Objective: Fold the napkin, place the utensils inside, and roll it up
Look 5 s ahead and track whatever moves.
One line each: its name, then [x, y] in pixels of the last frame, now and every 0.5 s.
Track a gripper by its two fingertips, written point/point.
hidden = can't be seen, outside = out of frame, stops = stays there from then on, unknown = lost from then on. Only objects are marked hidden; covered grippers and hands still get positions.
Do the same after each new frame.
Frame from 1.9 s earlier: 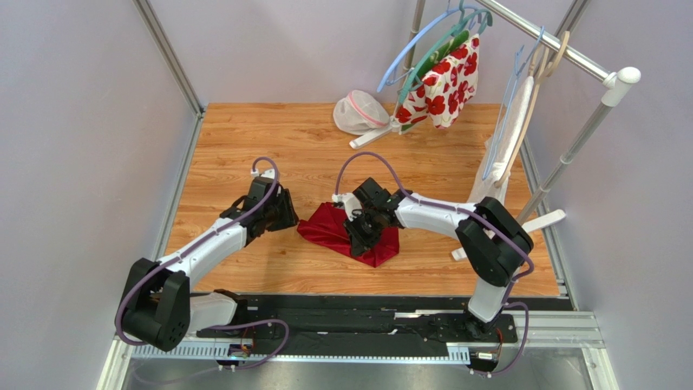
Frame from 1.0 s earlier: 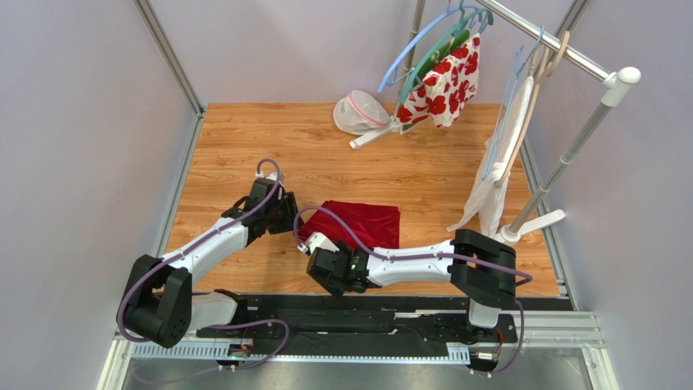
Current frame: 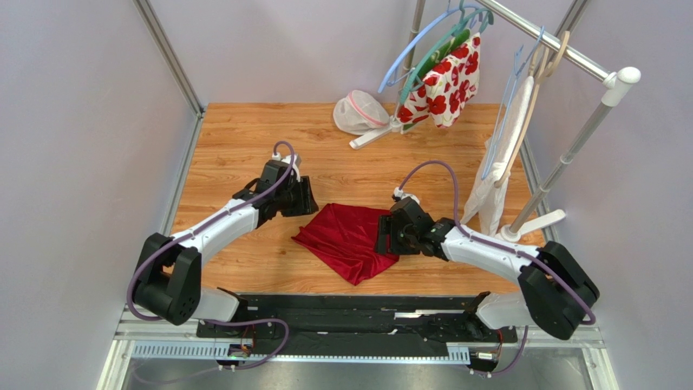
red napkin: [350, 238] [344, 230] [340, 226] [339, 225] [339, 225] [339, 225] [339, 225] [339, 225] [339, 225] [341, 224] [344, 222]
robot's left gripper: [305, 209]/[317, 208] [300, 212]/[312, 210] [282, 223]/[294, 220] [280, 224]/[292, 221] [279, 224]/[291, 221] [281, 241]/[293, 237] [291, 250]/[303, 248] [284, 250]/[297, 247] [293, 249]/[303, 246] [300, 245]/[300, 245] [302, 235]/[302, 235]
robot's right gripper: [375, 249]/[396, 249] [367, 222]/[382, 222] [353, 206]/[371, 201] [316, 262]/[333, 257] [309, 258]/[326, 257] [312, 245]/[327, 245] [317, 242]/[332, 244] [317, 242]/[332, 244] [317, 242]/[332, 244] [318, 246]/[336, 240] [331, 263]/[343, 241]

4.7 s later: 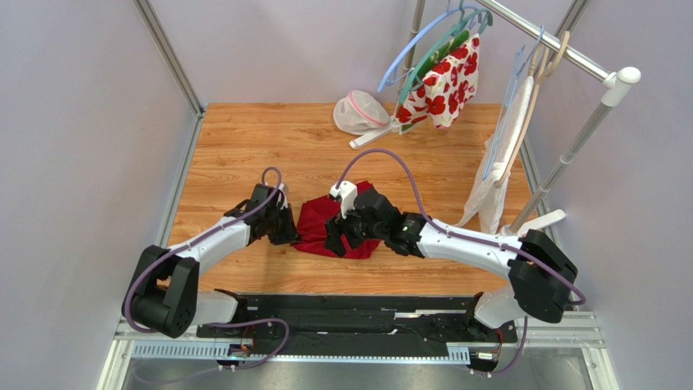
robot's left gripper: [300, 240]/[300, 240] [303, 236]/[303, 236] [302, 237]/[302, 237] [304, 234]/[304, 234] [304, 234]/[304, 234] [305, 232]/[305, 232] [305, 232]/[305, 232] [285, 225]/[300, 220] [283, 229]/[298, 222] [289, 238]/[302, 232] [302, 241]/[302, 241]
robot's right gripper: [325, 246]/[340, 230] [337, 268]/[346, 244] [341, 253]/[356, 233] [359, 235]/[377, 231] [355, 240]/[362, 239] [356, 239]/[367, 237] [358, 239]/[364, 237] [348, 252]/[348, 252] [346, 285]/[351, 276] [342, 287]/[355, 266] [338, 283]/[352, 260]

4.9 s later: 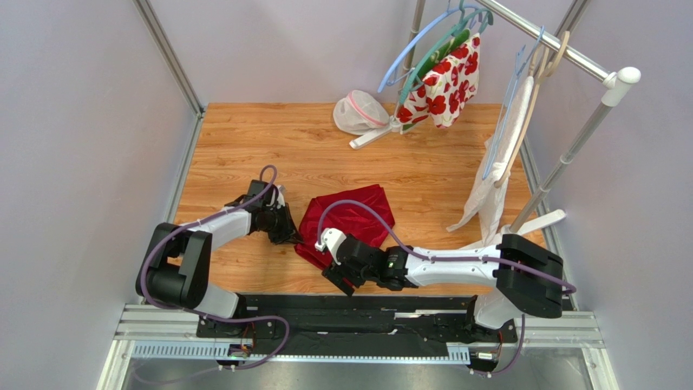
robot's left gripper: [303, 241]/[303, 241] [304, 239]/[304, 239] [305, 238]/[305, 238] [289, 229]/[301, 224] [284, 231]/[295, 227] [302, 252]/[311, 250] [308, 243]/[316, 240] [308, 236]/[315, 234] stops
robot's right gripper: [338, 283]/[352, 261] [322, 277]/[336, 254] [326, 266]/[330, 260] [323, 265]/[323, 265] [326, 254]/[327, 254] [330, 251]/[330, 251] [329, 252]/[329, 252] [329, 252]/[329, 252] [329, 240]/[337, 235] [314, 280]/[324, 270] [326, 272]/[338, 263]

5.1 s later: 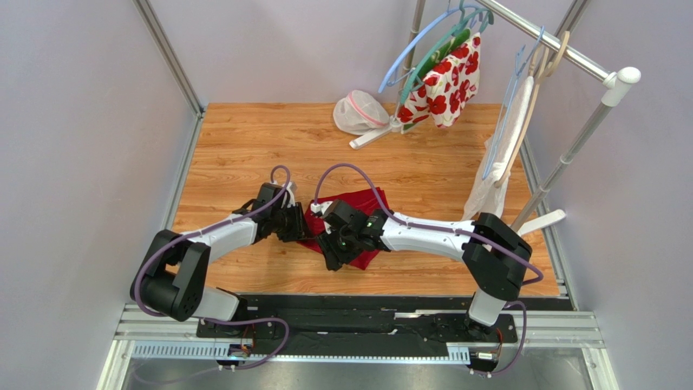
robot's left gripper: [307, 237]/[312, 236] [307, 237]/[312, 235] [300, 234]/[311, 233] [300, 236]/[311, 234] [300, 236]/[312, 234] [301, 236]/[312, 234] [298, 231]/[311, 229] [289, 234]/[304, 231] [297, 236]/[308, 233] [304, 235]/[312, 233] [310, 233]/[310, 233]
robot's right gripper: [329, 267]/[341, 259] [348, 266]/[359, 260] [343, 265]/[355, 259] [349, 262]/[368, 256] [361, 255]/[381, 258] [359, 250]/[368, 253] [368, 244]/[368, 244] [368, 238]/[368, 238] [369, 238]/[369, 238] [372, 238]/[372, 238] [374, 238]/[375, 238]

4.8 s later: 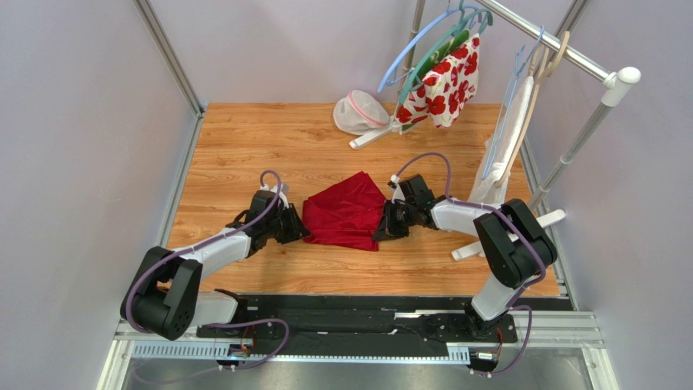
red napkin: [344, 213] [346, 213] [345, 214] [345, 216] [342, 220] [341, 222] [339, 226] [339, 230] [342, 231] [345, 231] [347, 230]
robot's left gripper: [307, 234]/[310, 233] [312, 233]/[312, 233] [310, 236]/[310, 236] [309, 243]/[309, 243] [305, 251]/[305, 251] [306, 255]/[306, 255] [305, 255]/[309, 252] [283, 238]/[294, 233] [287, 234]/[299, 231] [299, 240]/[312, 239] [307, 247]/[320, 247]
robot's right gripper: [374, 238]/[374, 238] [374, 235]/[389, 236] [340, 249]/[353, 229] [331, 266]/[338, 244] [326, 261]/[331, 243] [321, 260]/[322, 253] [319, 266]/[319, 266] [318, 264]/[318, 264] [320, 261]/[320, 261] [326, 259]/[327, 259] [326, 256]/[326, 256]

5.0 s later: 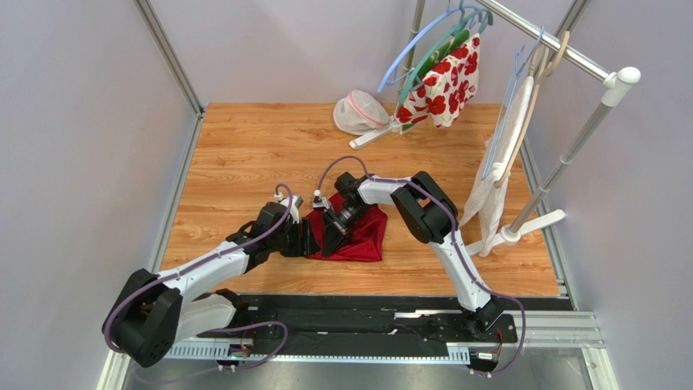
red napkin: [348, 230] [348, 229] [350, 227] [348, 224] [348, 224] [347, 225] [335, 237] [338, 239] [344, 246] stops
robot's left gripper: [307, 248]/[320, 248] [310, 249]/[314, 250] [314, 247]/[314, 247] [314, 248]/[314, 248] [315, 249]/[315, 249] [315, 249]/[315, 249] [303, 228]/[313, 226] [289, 240]/[301, 238] [295, 245]/[306, 241] [290, 251]/[302, 246] [293, 257]/[308, 249]
robot's right gripper: [326, 255]/[326, 255] [325, 253]/[325, 253] [328, 248]/[336, 249] [349, 260]/[360, 241] [346, 267]/[355, 243] [345, 252]/[349, 242] [335, 261]/[335, 259] [337, 262]/[338, 261] [341, 269]/[342, 269] stops

